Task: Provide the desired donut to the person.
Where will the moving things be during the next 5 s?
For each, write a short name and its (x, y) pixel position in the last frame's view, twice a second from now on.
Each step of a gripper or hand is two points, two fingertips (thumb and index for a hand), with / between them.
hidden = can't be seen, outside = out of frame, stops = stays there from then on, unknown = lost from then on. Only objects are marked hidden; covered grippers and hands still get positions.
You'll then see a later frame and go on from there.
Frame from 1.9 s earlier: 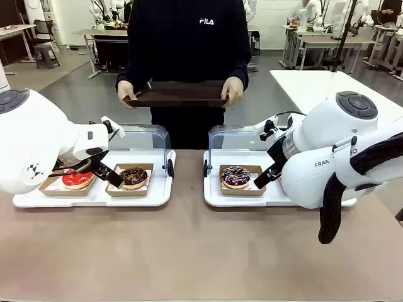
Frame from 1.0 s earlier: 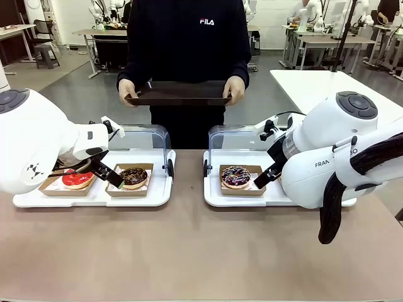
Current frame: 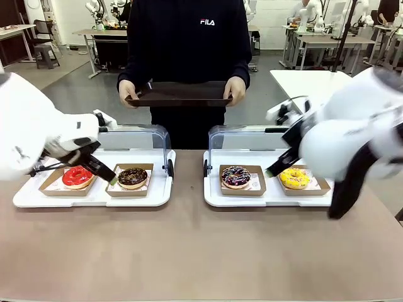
dark brown serving tray: (181, 94) (180, 94) (180, 95) (181, 96) (182, 96) (184, 95) (187, 95) (188, 95) (185, 94) (177, 94) (171, 91)
hand on the left: (137, 99)/(133, 106) (137, 99)/(132, 106) (136, 99)/(132, 106) (137, 100)/(132, 107) (138, 99)/(133, 107) (139, 99)/(135, 107) (141, 100)/(136, 107) (142, 99)/(138, 106) (139, 98)/(135, 105) (133, 99)/(129, 105) (127, 95)/(124, 102)
hand on the right: (225, 98)/(228, 106) (225, 98)/(229, 106) (226, 99)/(229, 106) (227, 99)/(230, 106) (227, 99)/(230, 106) (229, 99)/(232, 107) (231, 100)/(234, 107) (232, 99)/(235, 108) (234, 101)/(237, 115) (235, 108)/(240, 125) (232, 109)/(239, 126)
robot's left gripper: (116, 182)/(96, 169) (68, 172)/(58, 160) (42, 157)/(34, 147) (32, 147)/(23, 135) (29, 141)/(19, 128) stops
robot's right gripper: (286, 161)/(266, 175) (335, 137)/(327, 154) (345, 125)/(337, 140) (350, 119)/(343, 134) (353, 119)/(345, 134) stops

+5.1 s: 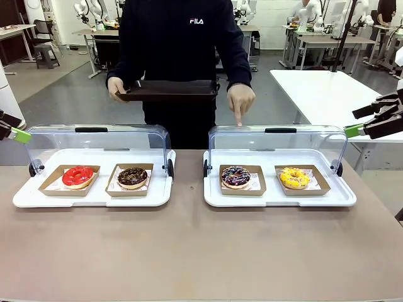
dark brown serving tray: (170, 91) (174, 93) (183, 92) stops
hand on the left: (125, 93)/(123, 101) (130, 96)/(127, 103) (139, 96)/(134, 103) (141, 95)/(136, 103) stops
robot's right gripper: (354, 116)/(346, 133) (354, 116)/(346, 133) (354, 116)/(346, 133) (308, 119)/(304, 141) (258, 153)/(256, 179) (254, 167)/(253, 191) (256, 170)/(256, 192) (259, 175)/(259, 195) (257, 184)/(257, 193) (257, 189)/(257, 190) (257, 190)/(257, 191)

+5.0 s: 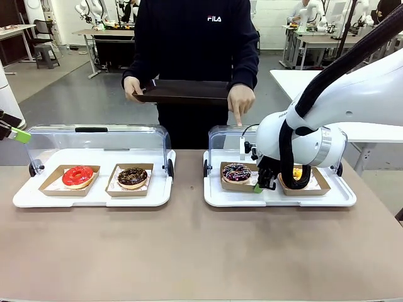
white-drizzled chocolate donut in cardboard box: (242, 177) (249, 168) (260, 160) (274, 143) stops
dark brown serving tray: (185, 92) (186, 91) (186, 92) (186, 92) (185, 93) (187, 93) (187, 96) (184, 107) (182, 112) stops
hand on the left: (142, 94)/(137, 101) (142, 93)/(137, 101) (141, 93)/(137, 101) (141, 94)/(137, 101) (140, 95)/(136, 102) (142, 90)/(135, 98) (135, 90)/(128, 99) (126, 99)/(122, 108) (122, 103)/(119, 113) stops
hand on the right: (230, 109)/(239, 125) (230, 109)/(239, 125) (232, 102)/(235, 114) (232, 92)/(233, 104) (230, 92)/(233, 103) (232, 93)/(235, 101) (240, 90)/(245, 101) (244, 102)/(249, 113) (243, 106)/(248, 117) stops
robot's right gripper: (257, 190)/(257, 191) (262, 183)/(262, 183) (280, 178)/(280, 179) (305, 160)/(305, 160) stops

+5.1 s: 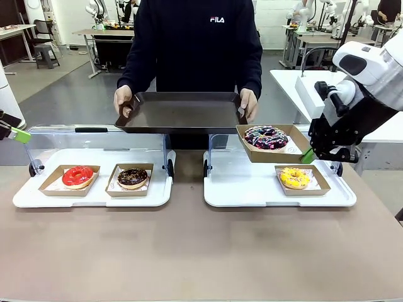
white-drizzled chocolate donut in cardboard box: (275, 143) (238, 118) (202, 92) (202, 103) (206, 106) (208, 109) (208, 111) (208, 111) (208, 109) (209, 103) (211, 99)
dark brown serving tray: (182, 113) (182, 113) (182, 113) (182, 113) (182, 113) (182, 113) (182, 113) (182, 113) (182, 111) (183, 104) (187, 102)
hand on the left: (120, 103)/(120, 114) (120, 103)/(119, 114) (120, 104)/(119, 114) (120, 104)/(119, 114) (120, 104)/(119, 114) (120, 104)/(119, 114) (120, 104)/(119, 114) (120, 103)/(119, 114) (120, 101)/(119, 112) (126, 93)/(122, 105) (138, 92)/(130, 103)
hand on the right: (243, 107)/(248, 118) (243, 107)/(248, 118) (243, 108)/(248, 118) (242, 108)/(247, 118) (242, 108)/(247, 118) (242, 108)/(247, 118) (242, 108)/(247, 118) (242, 108)/(247, 118) (243, 107)/(247, 117) (243, 101)/(246, 112) (242, 97)/(245, 106)
robot's right gripper: (304, 161)/(304, 161) (271, 118)/(271, 118) (217, 96)/(217, 96) (221, 114)/(221, 114) (225, 116)/(225, 117) (225, 105)/(226, 123) (227, 103)/(228, 120) (226, 101)/(228, 121) (226, 101)/(227, 121) (226, 101)/(227, 121) (232, 98)/(233, 118)

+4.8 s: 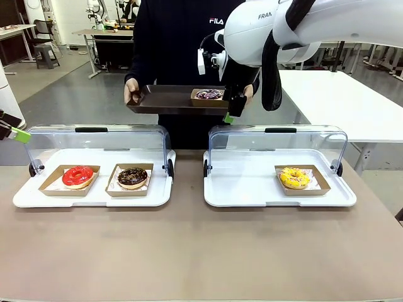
white-drizzled chocolate donut in cardboard box: (210, 98) (213, 102) (214, 103) (213, 102) (213, 101) (212, 101) (211, 101) (210, 101) (207, 99) (205, 98) (195, 98)
dark brown serving tray: (185, 100) (189, 104) (189, 104) (188, 104) (188, 103) (188, 102) (188, 103) (186, 102) (183, 101) (182, 99) (172, 99)
hand on the left: (133, 90)/(127, 101) (145, 96)/(134, 104) (147, 102)/(135, 105) (147, 103)/(134, 106) (147, 101)/(134, 104) (147, 101)/(133, 104) (145, 102)/(133, 104) (144, 102)/(132, 104) (140, 100)/(130, 103) (139, 98)/(128, 101) (129, 98)/(120, 101)
hand on the right: (243, 96)/(246, 104) (239, 99)/(244, 109) (236, 102)/(244, 111) (234, 101)/(243, 111) (234, 103)/(242, 110) (233, 103)/(242, 109) (232, 105)/(241, 110) (231, 105)/(240, 110) (228, 103)/(237, 109) (293, 112)/(308, 123) (289, 114)/(307, 125)
robot's right gripper: (226, 101)/(227, 121) (262, 87)/(265, 105) (300, 103)/(305, 122) (323, 114)/(324, 133) (333, 112)/(332, 131) (333, 107)/(331, 126) (331, 103)/(327, 121) stops

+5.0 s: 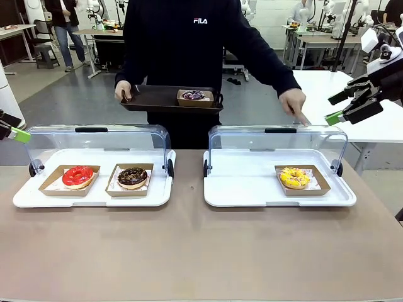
white-drizzled chocolate donut in cardboard box: (195, 98) (201, 97) (207, 96) (209, 96) stops
dark brown serving tray: (172, 99) (178, 98) (184, 98) (186, 98) stops
hand on the left: (129, 98)/(120, 101) (135, 98)/(125, 101) (140, 98)/(130, 101) (144, 97)/(133, 100) stops
robot's right gripper: (330, 103)/(327, 121) (330, 103)/(327, 121) (330, 103)/(327, 121) (324, 111)/(323, 131) (315, 156)/(318, 178) (310, 175)/(317, 197) (317, 173)/(325, 194) (315, 176)/(323, 196) (317, 187)/(319, 191) (319, 191)/(319, 192) (321, 192)/(321, 192)

